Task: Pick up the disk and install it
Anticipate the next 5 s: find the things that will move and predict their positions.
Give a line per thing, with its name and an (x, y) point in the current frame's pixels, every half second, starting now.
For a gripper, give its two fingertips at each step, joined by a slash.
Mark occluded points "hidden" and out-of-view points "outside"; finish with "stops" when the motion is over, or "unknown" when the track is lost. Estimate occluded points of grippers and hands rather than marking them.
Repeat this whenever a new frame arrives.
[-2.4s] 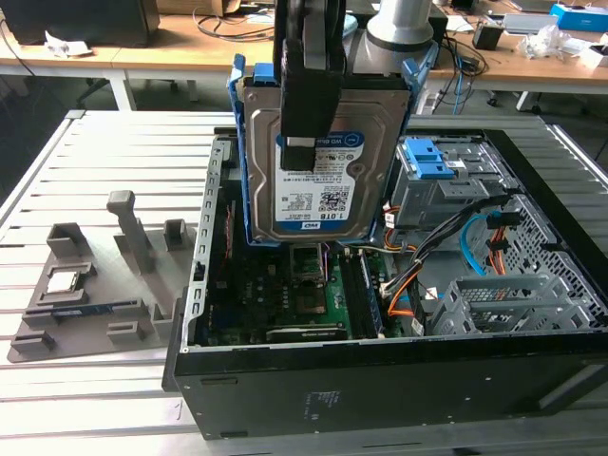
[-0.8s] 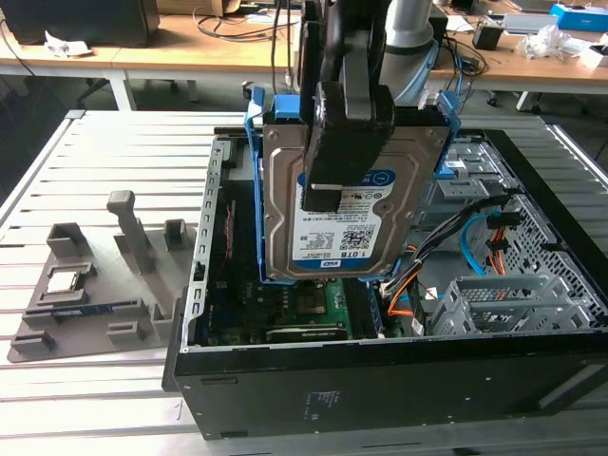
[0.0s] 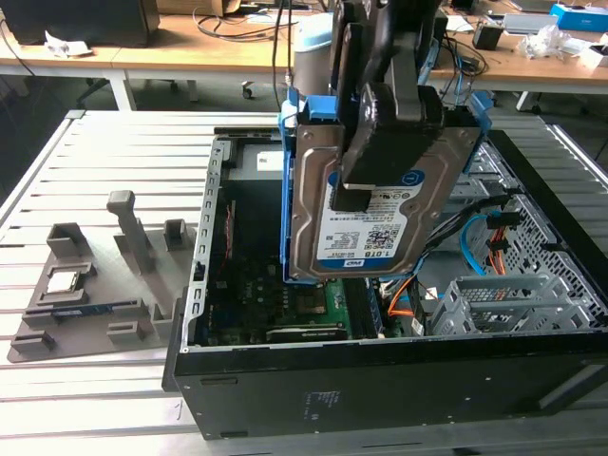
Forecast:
hard disk in blue caddy: (374, 192) (391, 192) (408, 192) (426, 193) (443, 193) (471, 193) (494, 192) (514, 192) (544, 192) (560, 199) (567, 211)
gripper: (357, 176)/(364, 205) (378, 176)/(386, 204) (398, 176)/(407, 204) (413, 176)/(423, 204) (426, 176)/(437, 204) (450, 176)/(463, 204) (470, 176)/(484, 203) (492, 176)/(507, 203) (519, 176)/(536, 203) (541, 178)/(560, 205) (548, 191)/(566, 217)

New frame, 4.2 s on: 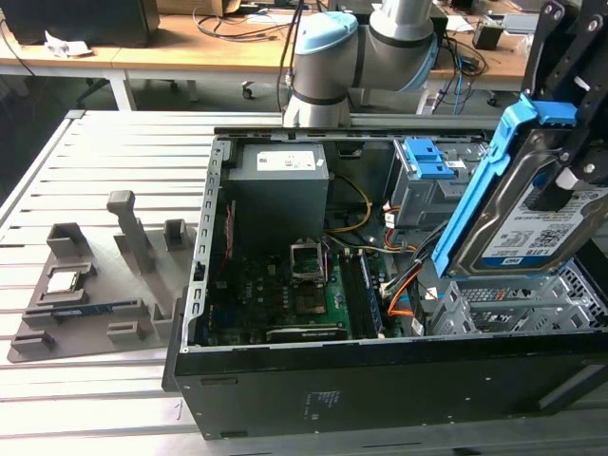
hard disk in blue caddy: (556, 192) (563, 204) (569, 216) (576, 227) (581, 231) (583, 233) (583, 233) (582, 232) (575, 230) (563, 228) (560, 232)
gripper: (534, 176)/(552, 203) (545, 182)/(563, 209) (551, 195)/(569, 221) (567, 208)/(586, 234) (570, 212)/(588, 238) (570, 212)/(588, 238) (570, 212)/(589, 238) (569, 213)/(588, 238) (558, 211)/(575, 235) (548, 210)/(564, 233) (546, 213)/(561, 236)

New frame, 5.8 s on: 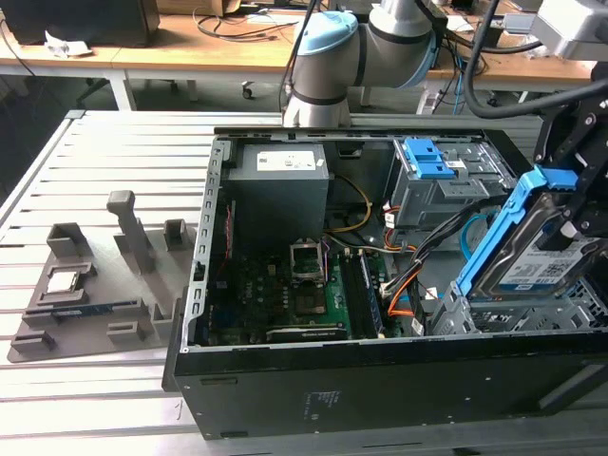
hard disk in blue caddy: (554, 237) (547, 247) (540, 256) (533, 265) (529, 271) (525, 276) (520, 285) (514, 294) (509, 303) (503, 312) (501, 315)
gripper: (540, 220)/(554, 243) (532, 230)/(545, 252) (525, 237)/(538, 260) (519, 246)/(531, 269) (514, 254)/(525, 276) (512, 257)/(523, 279) (512, 257)/(523, 280) (511, 254)/(525, 283) (512, 255)/(525, 282) (518, 268)/(518, 269) (518, 269)/(518, 269)

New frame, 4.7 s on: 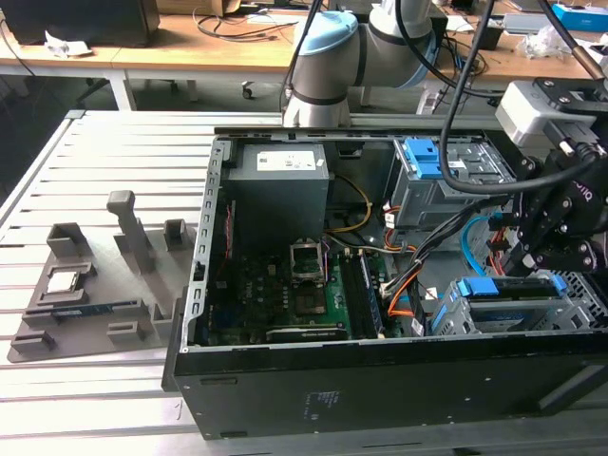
gripper: (518, 269)/(518, 269) (518, 269)/(518, 269) (532, 267)/(533, 268) (562, 261)/(562, 262) (561, 249)/(562, 249) (553, 237)/(553, 237) (544, 223)/(544, 224) (540, 217)/(548, 230) (535, 209)/(545, 226) (522, 205)/(532, 221) (514, 210)/(524, 226)

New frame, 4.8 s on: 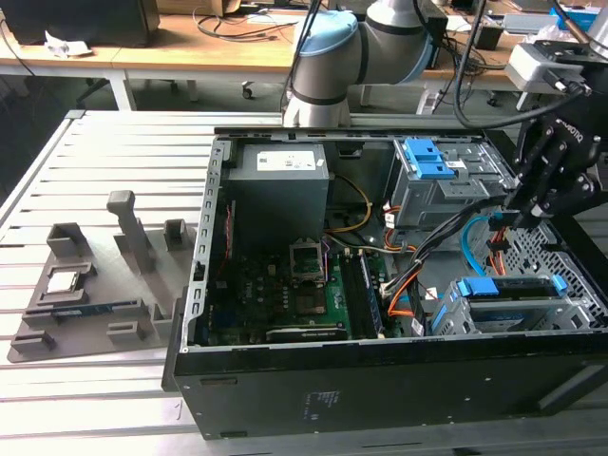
orange and black power cable: (501, 239) (501, 239) (500, 240) (500, 242) (501, 243) (505, 251) (510, 258) (516, 264) (522, 271) stops
gripper: (517, 208)/(526, 224) (510, 213)/(519, 229) (506, 217)/(516, 233) (509, 223)/(513, 229) (510, 223)/(513, 229) (519, 238)/(523, 245) (528, 254)/(532, 260) (537, 268)/(541, 275) stops

